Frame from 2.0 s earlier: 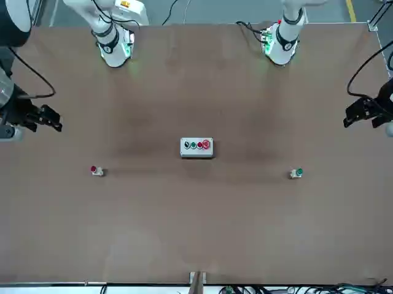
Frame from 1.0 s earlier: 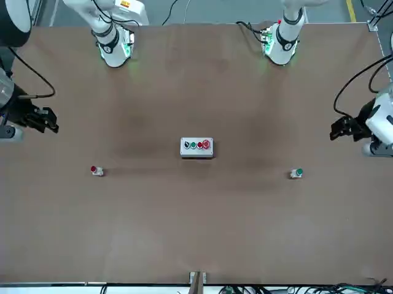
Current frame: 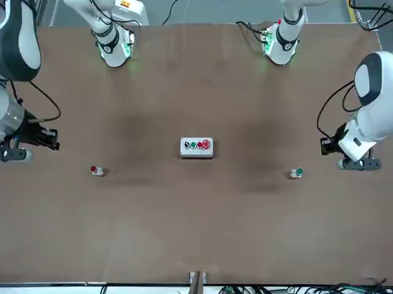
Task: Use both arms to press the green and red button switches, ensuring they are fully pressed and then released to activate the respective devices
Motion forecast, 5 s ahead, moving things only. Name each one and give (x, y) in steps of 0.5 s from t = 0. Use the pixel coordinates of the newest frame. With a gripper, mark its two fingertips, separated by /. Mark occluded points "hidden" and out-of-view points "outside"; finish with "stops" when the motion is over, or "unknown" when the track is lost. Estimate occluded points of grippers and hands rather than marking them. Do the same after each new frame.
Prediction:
left gripper: (59, 145)/(58, 149) (69, 156)/(68, 159) (77, 168)/(77, 172) (82, 173)/(81, 177) (87, 171)/(86, 174) (91, 169)/(90, 173) (94, 169)/(92, 172) stops
right gripper: (322, 151)/(323, 154) (315, 156)/(316, 160) (308, 163)/(309, 167) (304, 166)/(305, 170) (300, 169)/(302, 172) (299, 170)/(300, 173) stops

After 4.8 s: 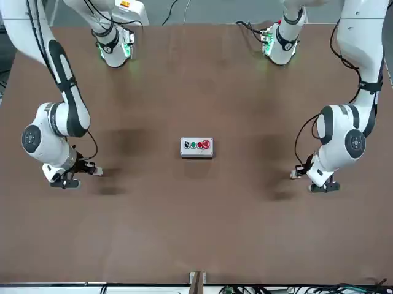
left gripper: (96, 169)/(95, 173) (96, 169)/(95, 173) (96, 169)/(95, 173) (96, 169)/(95, 172) (96, 168)/(95, 172) (95, 168)/(94, 172) (95, 168)/(93, 171) (91, 167)/(90, 170) (82, 167)/(82, 170) (74, 169)/(73, 172) (65, 171)/(64, 175)
right gripper: (296, 171)/(298, 175) (296, 171)/(298, 175) (296, 171)/(298, 174) (296, 171)/(298, 174) (296, 171)/(298, 174) (299, 169)/(301, 172) (308, 165)/(309, 168) (314, 155)/(316, 159) (327, 143)/(328, 146) (333, 138)/(334, 141) (339, 133)/(341, 137)

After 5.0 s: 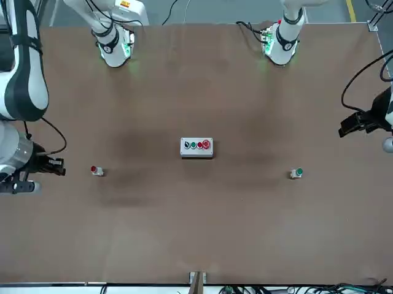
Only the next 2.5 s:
left gripper: (65, 171)/(64, 175) (63, 164)/(62, 167) (60, 157)/(60, 160) (58, 146)/(57, 150) (56, 133)/(55, 137) (54, 121)/(53, 124)

